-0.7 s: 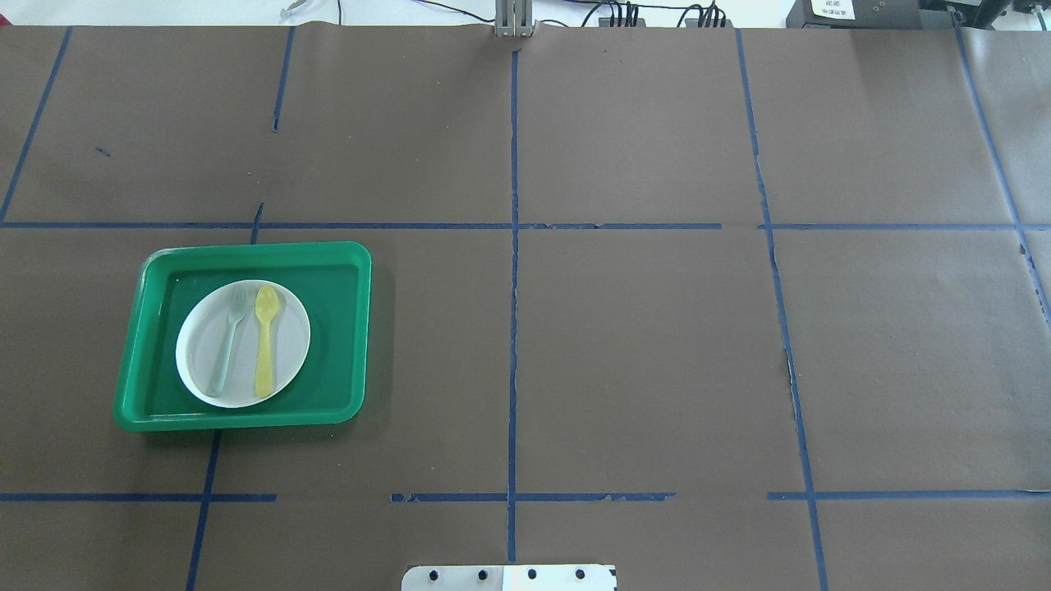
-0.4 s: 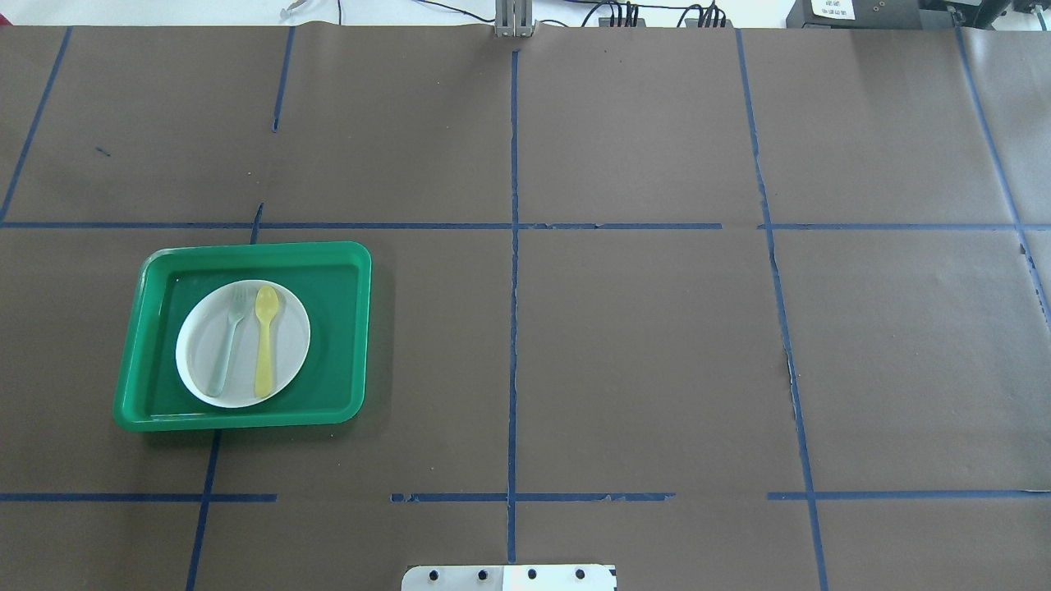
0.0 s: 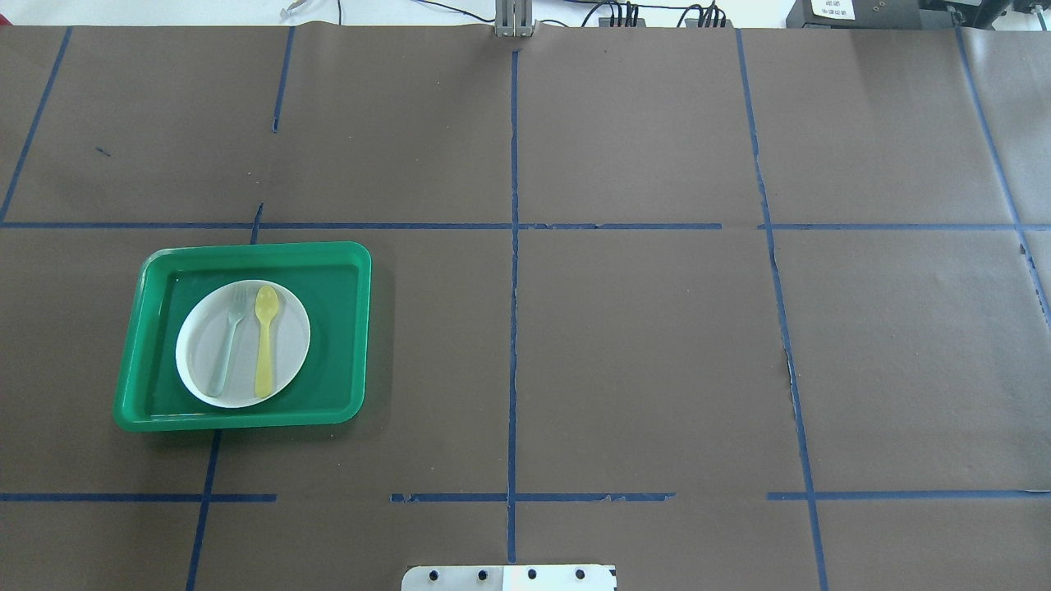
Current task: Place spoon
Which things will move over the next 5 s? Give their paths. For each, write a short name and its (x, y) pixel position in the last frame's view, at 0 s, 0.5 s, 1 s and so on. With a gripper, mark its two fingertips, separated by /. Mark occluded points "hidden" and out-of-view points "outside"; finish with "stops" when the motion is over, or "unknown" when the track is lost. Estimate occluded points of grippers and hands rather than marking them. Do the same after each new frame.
yellow plastic spoon: (266, 337) (266, 337) (266, 337) (266, 337) (266, 337) (266, 337) (266, 336) (271, 330) (296, 316) (335, 317) (339, 322)
robot's left gripper: outside outside (96, 256)/(161, 262) (203, 315)/(257, 315) (230, 329)/(271, 329) (240, 338)/(273, 338) (244, 339)/(272, 340) (253, 334)/(263, 334) (302, 317)/(313, 317) (318, 321)/(336, 320) (286, 311)/(347, 307)

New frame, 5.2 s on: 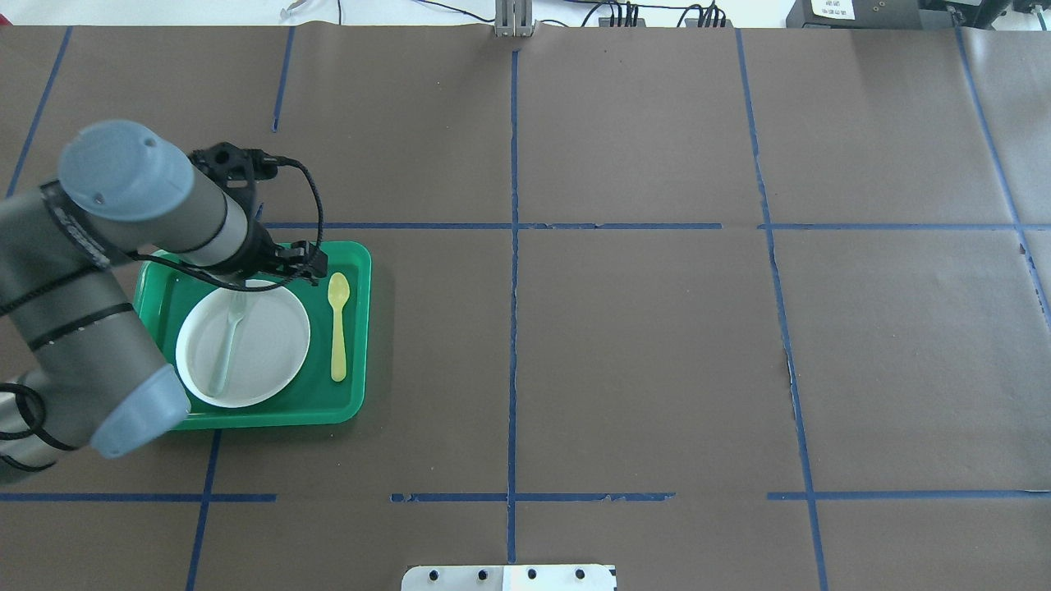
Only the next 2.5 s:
robot's left gripper: (237, 272)/(305, 272) (7, 165)/(86, 178) outside outside outside outside

